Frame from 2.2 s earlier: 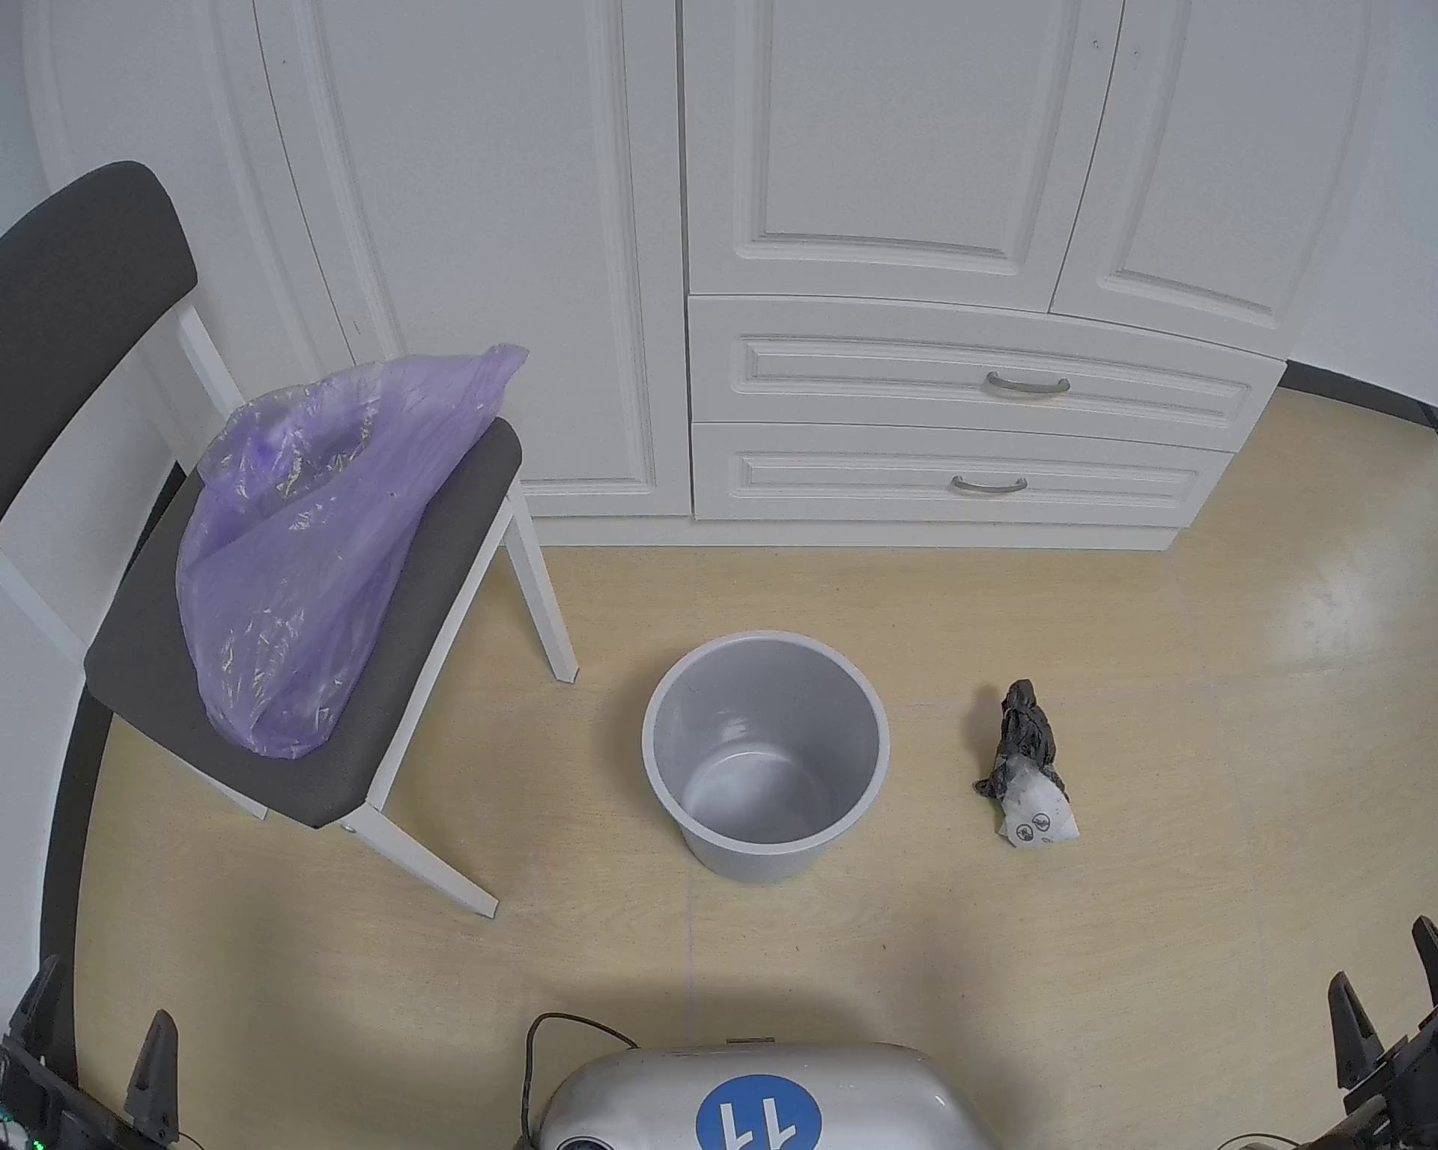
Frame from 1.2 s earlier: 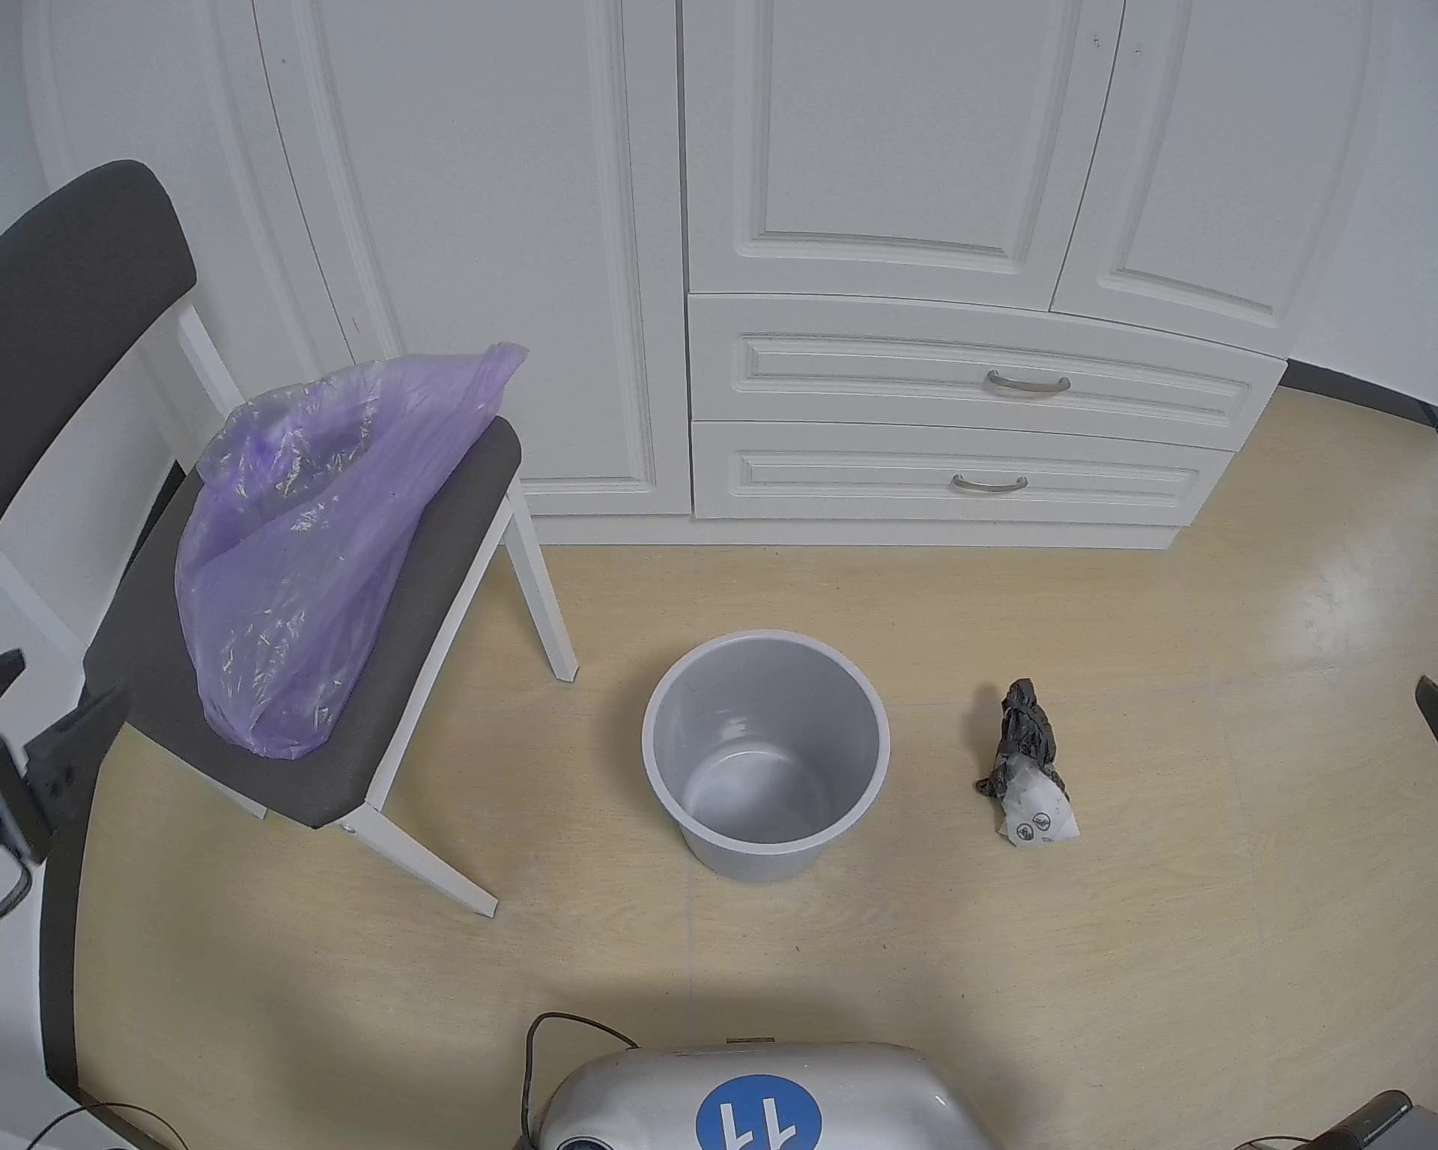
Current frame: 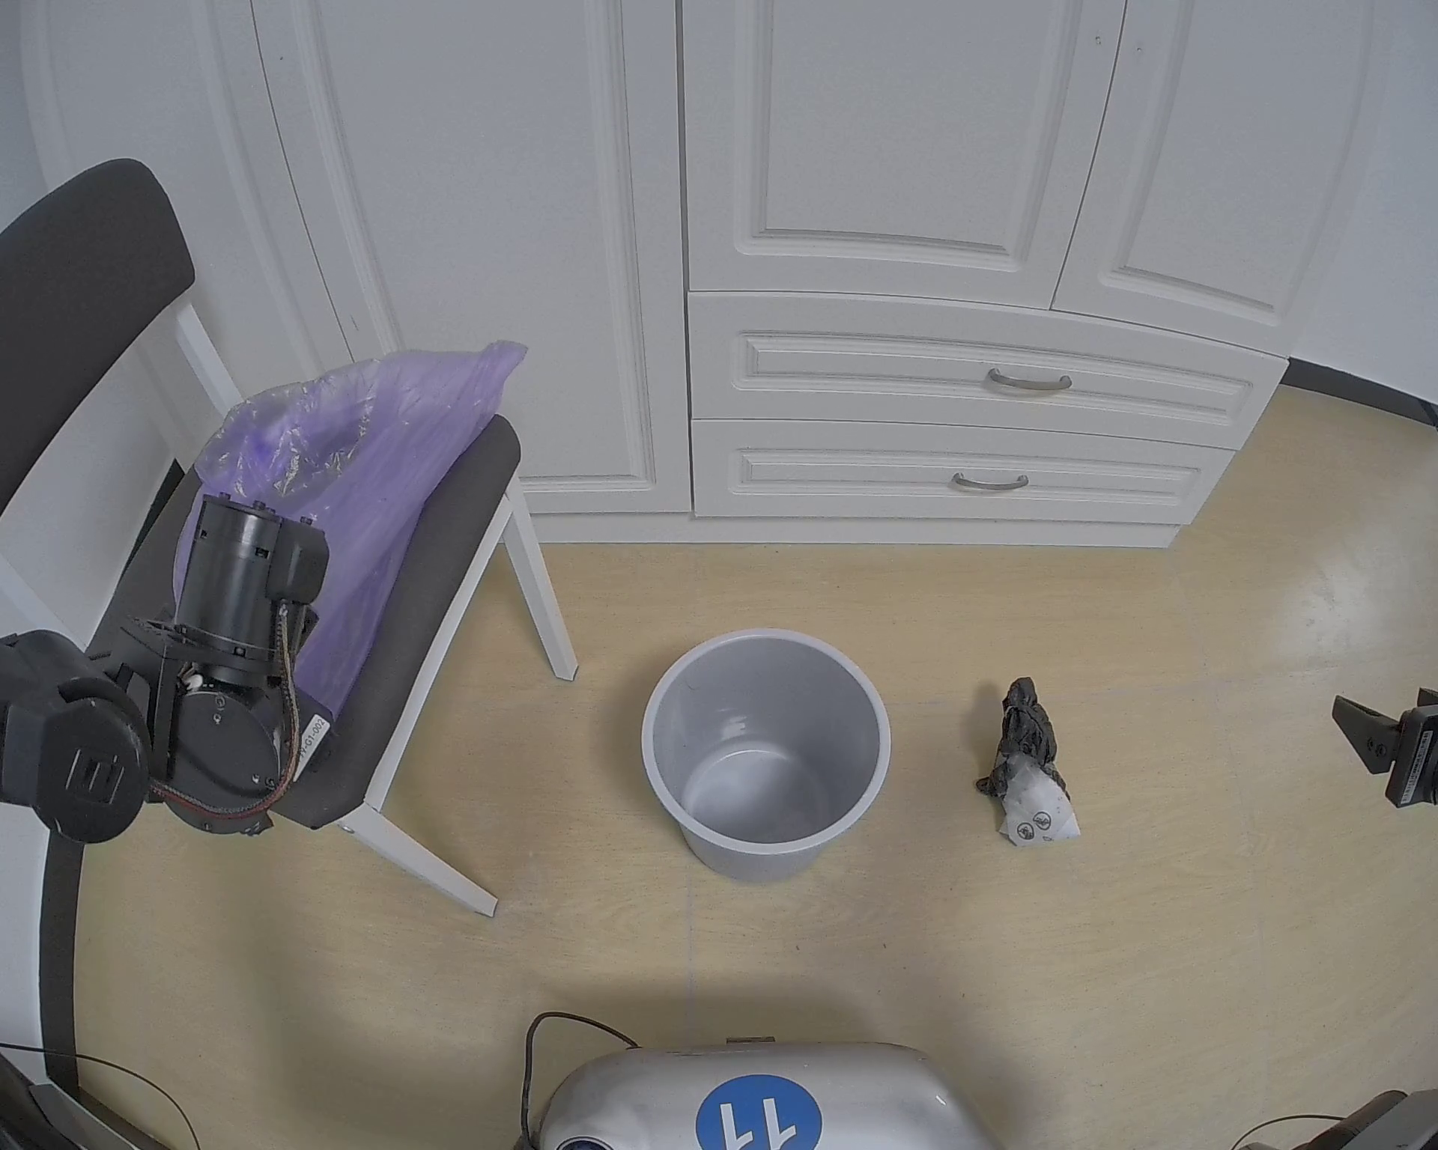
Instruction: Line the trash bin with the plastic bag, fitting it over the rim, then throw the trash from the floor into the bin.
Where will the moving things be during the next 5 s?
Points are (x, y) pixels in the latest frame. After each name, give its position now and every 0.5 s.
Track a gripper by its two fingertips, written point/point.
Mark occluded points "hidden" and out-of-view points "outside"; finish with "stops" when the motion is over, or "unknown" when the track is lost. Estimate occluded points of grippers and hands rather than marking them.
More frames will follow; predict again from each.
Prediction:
purple plastic bag: (321, 528) (324, 524) (327, 520) (356, 556) (402, 617) (449, 678) (458, 703) (441, 703) (421, 672) (425, 638) (431, 651)
robot's left gripper: (194, 629)/(303, 714) (191, 621)/(281, 687) (234, 645)/(240, 649) (272, 581)/(280, 582) (328, 563)/(336, 564) (315, 558)/(323, 560) (294, 523)/(302, 525) (291, 490)/(299, 491) (261, 398)/(269, 397) (228, 350)/(235, 348) (233, 359)/(240, 357)
robot's right gripper: (1339, 706)/(1420, 699) (1342, 701)/(1422, 695) (1335, 707)/(1415, 698) (1319, 704)/(1399, 677) (1169, 695)/(1249, 629) (899, 656)/(1017, 633) (790, 975)/(901, 890) (670, 915)/(795, 873) (575, 860)/(701, 843) (565, 790)/(697, 792) (604, 743)/(744, 736)

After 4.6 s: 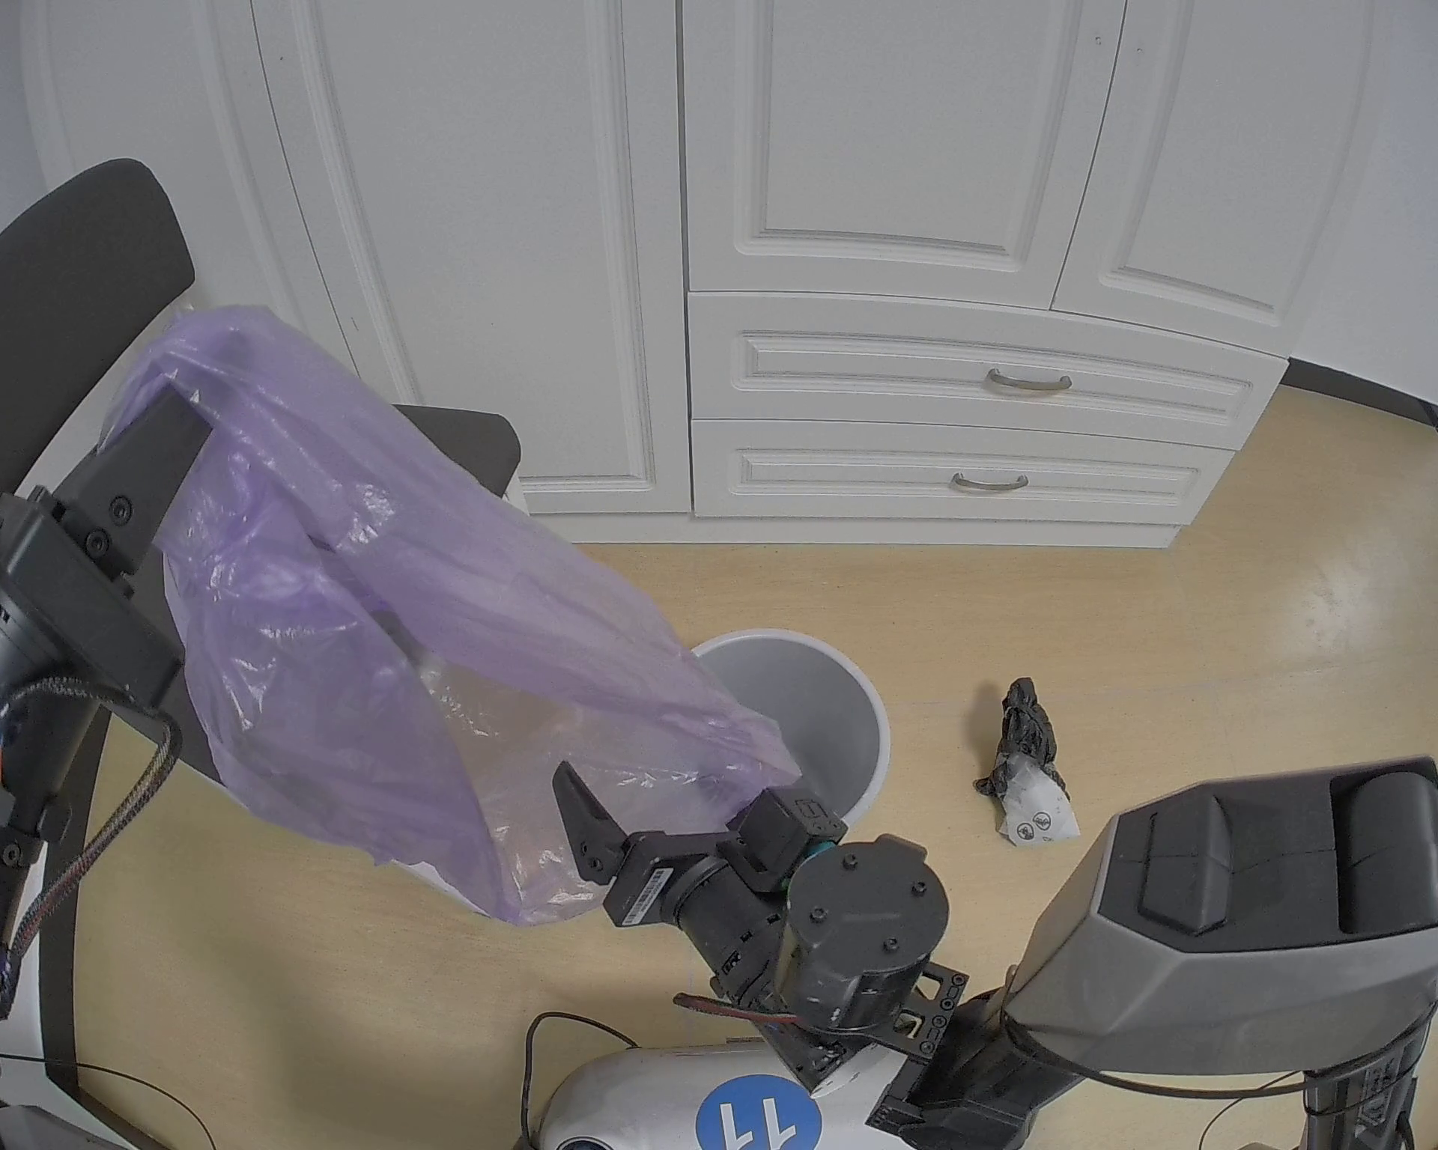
purple plastic bag: (427, 633) (431, 656) (427, 654) (548, 675) (754, 710) (959, 746) (921, 739) (870, 692) (829, 719) (792, 752) (790, 758)
robot's left gripper: (228, 351)/(235, 348) (237, 362)/(243, 360) (233, 355)/(240, 353) (251, 371)/(258, 369) (492, 539)/(502, 540) (692, 679)/(701, 680) (652, 664)/(660, 664) (614, 610)/(621, 610) (649, 614)/(656, 614) (671, 622)/(678, 622) (675, 603)/(681, 602)
robot's right gripper: (565, 771)/(699, 774) (606, 749)/(746, 739) (601, 765)/(718, 765) (699, 724)/(706, 724) (892, 668)/(899, 667) (1140, 616)/(1146, 614) (1132, 648)/(1139, 646) (1069, 643)/(1076, 642) (968, 640)/(974, 638) (874, 719)/(881, 717) (904, 725)/(910, 723)

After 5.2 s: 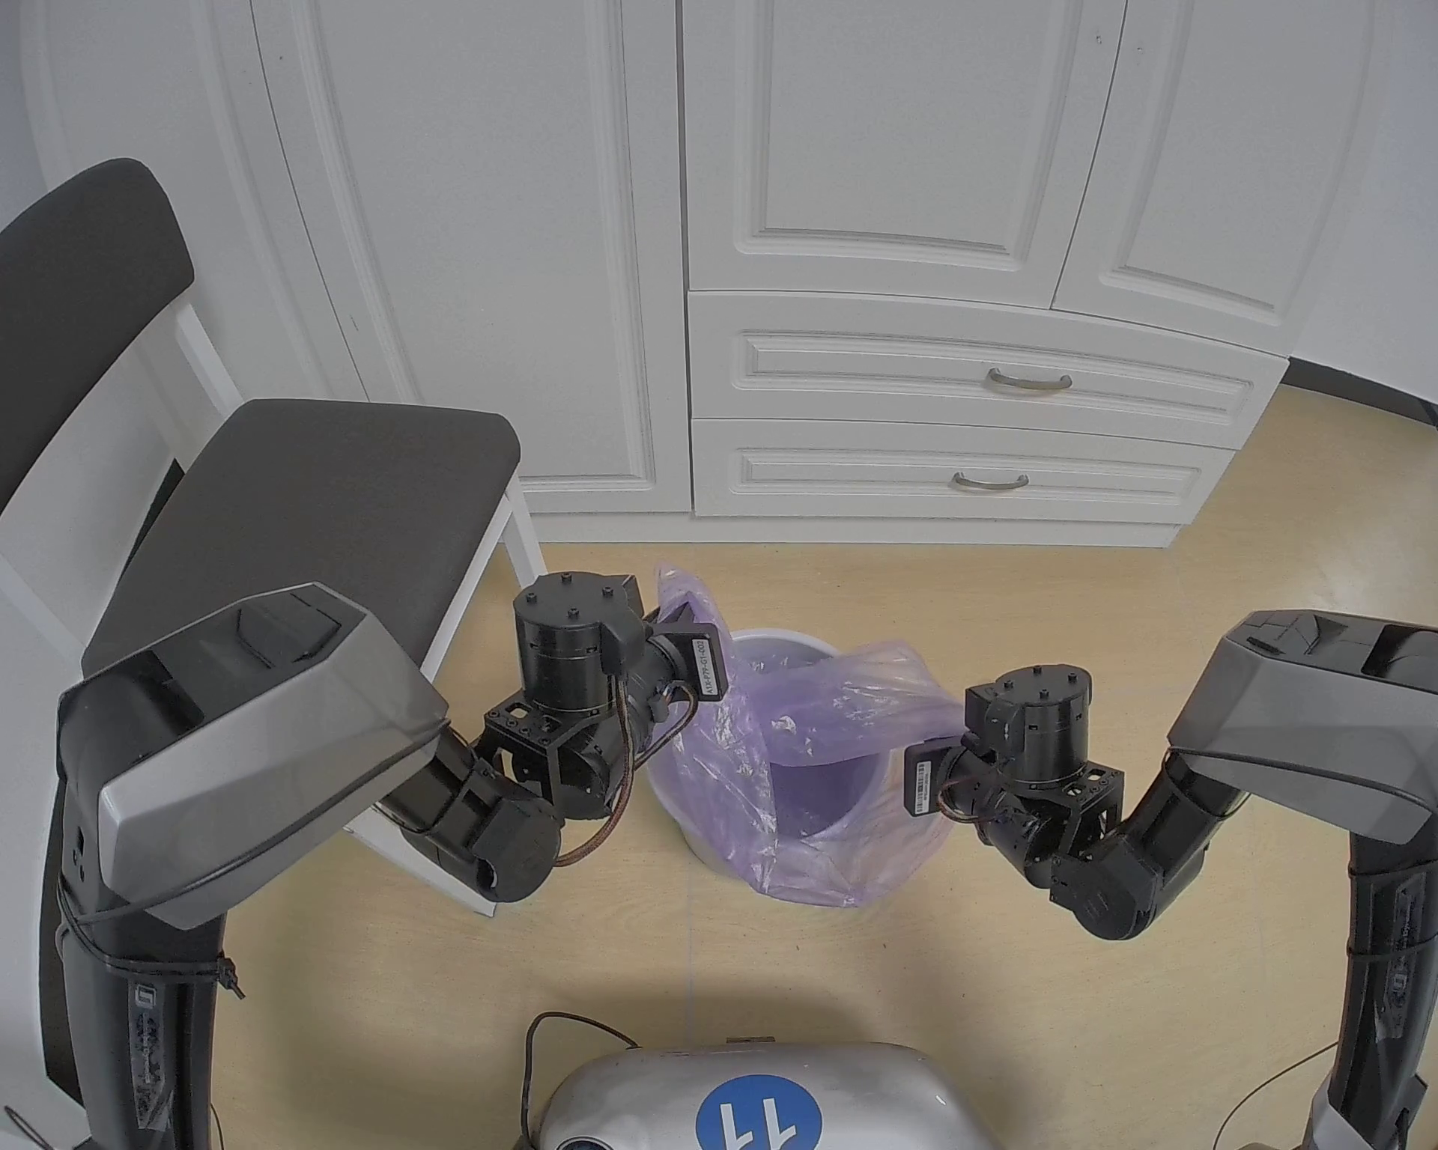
purple plastic bag: (798, 752) (822, 752) (831, 755) (831, 748) (807, 743) (834, 732) (844, 751) (834, 746) (822, 725) (810, 735) (796, 765)
robot's left gripper: (681, 605)/(687, 605) (690, 621)/(696, 621) (681, 634)/(687, 632) (665, 660)/(670, 657) (628, 654)/(633, 650) (673, 657)/(678, 654) (695, 676)/(699, 672) (665, 687)/(669, 683) (636, 650)/(641, 646) (640, 644)/(645, 642) (623, 689)/(629, 689)
robot's right gripper: (929, 731)/(934, 730) (980, 718)/(985, 718) (972, 731)/(977, 730) (978, 694)/(983, 694) (935, 708)/(940, 710) (982, 669)/(986, 671) (998, 698)/(1003, 699) (968, 685)/(973, 686) (934, 647)/(939, 648) (944, 638)/(948, 640) (960, 689)/(965, 689)

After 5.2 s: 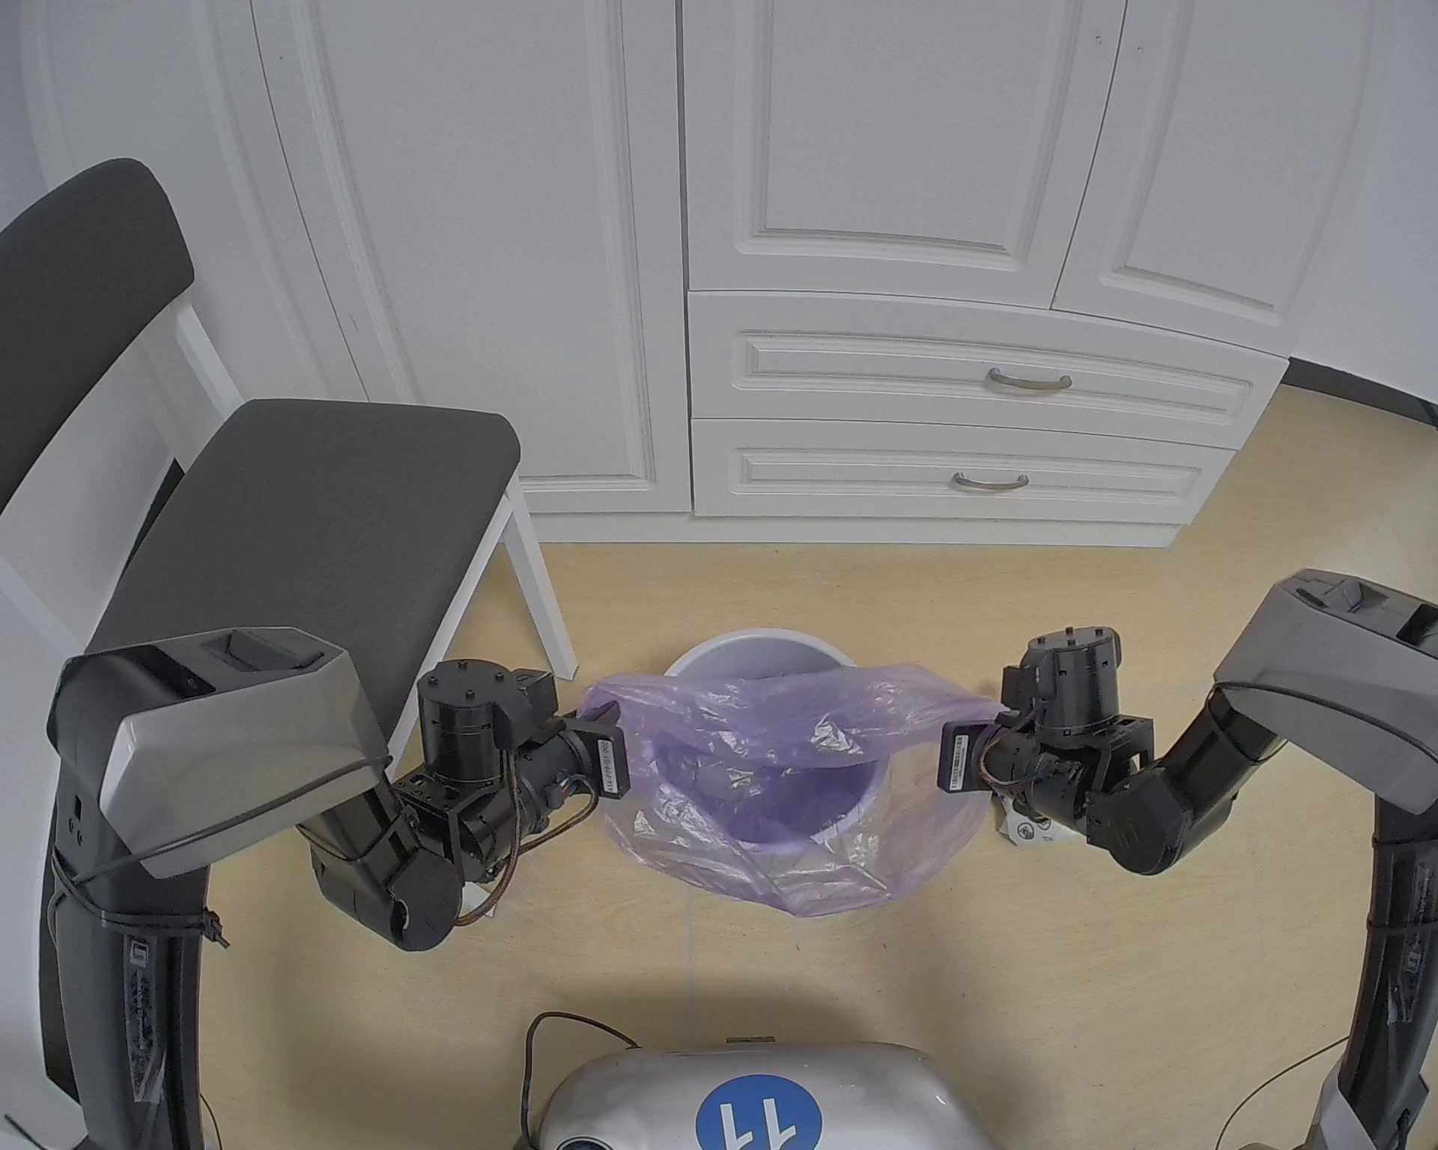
purple plastic bag: (791, 777) (793, 773) (803, 770) (798, 773) (792, 777) (793, 781) (795, 785) (794, 789) (790, 794) (784, 800) (778, 805)
robot's left gripper: (608, 706)/(614, 707) (606, 691)/(611, 691) (617, 694)/(623, 695) (614, 695)/(620, 696) (601, 695)/(606, 695) (606, 684)/(612, 684) (616, 670)/(621, 670) (605, 667)/(610, 667) (597, 669)/(603, 669) (591, 670)/(596, 671) (558, 705)/(614, 717)
robot's right gripper: (952, 735)/(957, 734) (966, 735)/(970, 734) (983, 725)/(988, 725) (978, 734)/(983, 734) (980, 751)/(985, 751) (945, 765)/(1025, 752) (978, 839)/(1057, 779) (996, 845)/(1049, 779) (1046, 821)/(1060, 774) (989, 767)/(1054, 737) (889, 770)/(992, 720)

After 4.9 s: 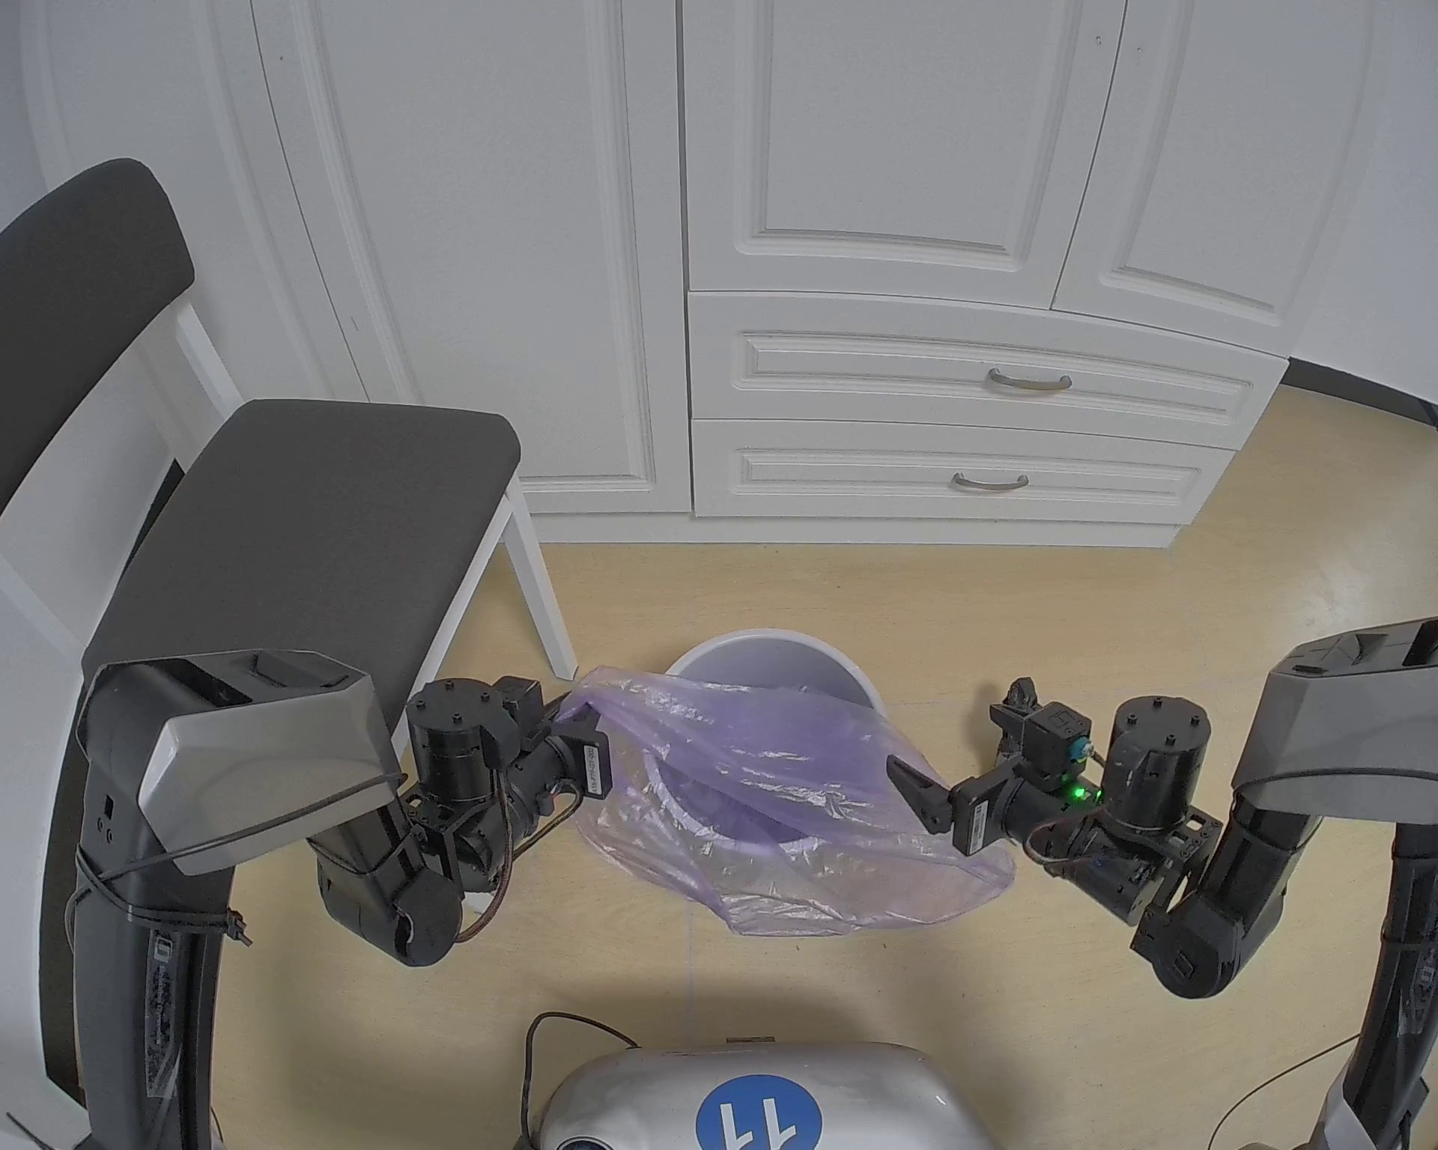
purple plastic bag: (780, 804) (773, 809) (771, 809) (768, 809) (768, 803) (780, 777) (775, 749) (771, 735) (765, 742) (772, 743) (779, 736)
robot's left gripper: (577, 699)/(597, 702) (531, 702)/(634, 724) (532, 700)/(636, 722) (530, 696)/(633, 718) (528, 695)/(632, 716) (529, 690)/(632, 711) (532, 678)/(635, 696) (534, 678)/(638, 696) (557, 711)/(662, 725) (549, 725)/(653, 706) (543, 683)/(641, 649)
robot's right gripper: (895, 762)/(993, 714) (823, 798)/(921, 729) (754, 792)/(841, 715) (758, 820)/(842, 726) (773, 824)/(839, 751) (803, 659)/(808, 655) (784, 599)/(789, 597) (717, 613)/(818, 587) (766, 667)/(877, 651) (887, 691)/(987, 702) (905, 690)/(994, 711)

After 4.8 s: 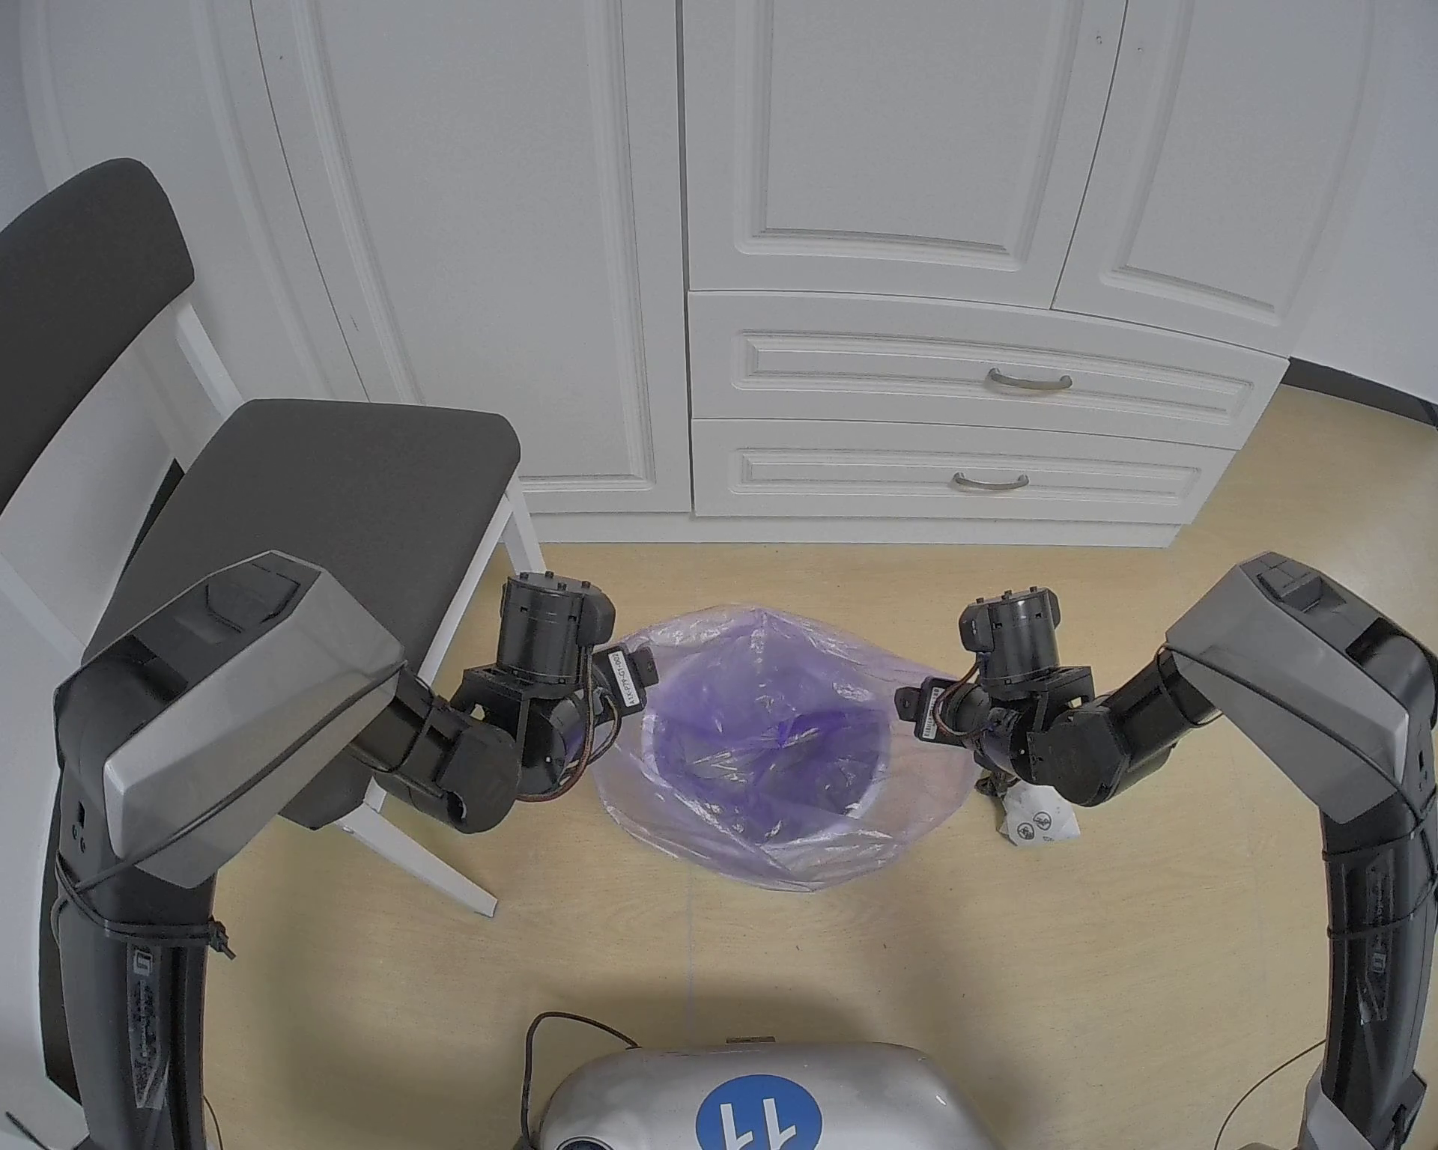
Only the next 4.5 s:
purple plastic bag: (777, 743) (781, 726) (778, 715) (776, 716) (777, 723) (782, 732) stops
robot's left gripper: (544, 687)/(644, 655) (547, 659)/(644, 624) (535, 638)/(624, 600) (514, 699)/(602, 670) (507, 696)/(604, 669) (542, 686)/(648, 680) (565, 701)/(670, 715) (523, 748)/(625, 779) (461, 768)/(562, 798) (396, 752)/(501, 772)
robot's right gripper: (905, 698)/(999, 712) (896, 667)/(979, 700) (892, 630)/(965, 676) (894, 673)/(969, 713) (912, 690)/(999, 714) (905, 804)/(1000, 794) (831, 878)/(931, 852) (794, 877)/(901, 850) (782, 770)/(891, 773) (718, 821)/(816, 753)

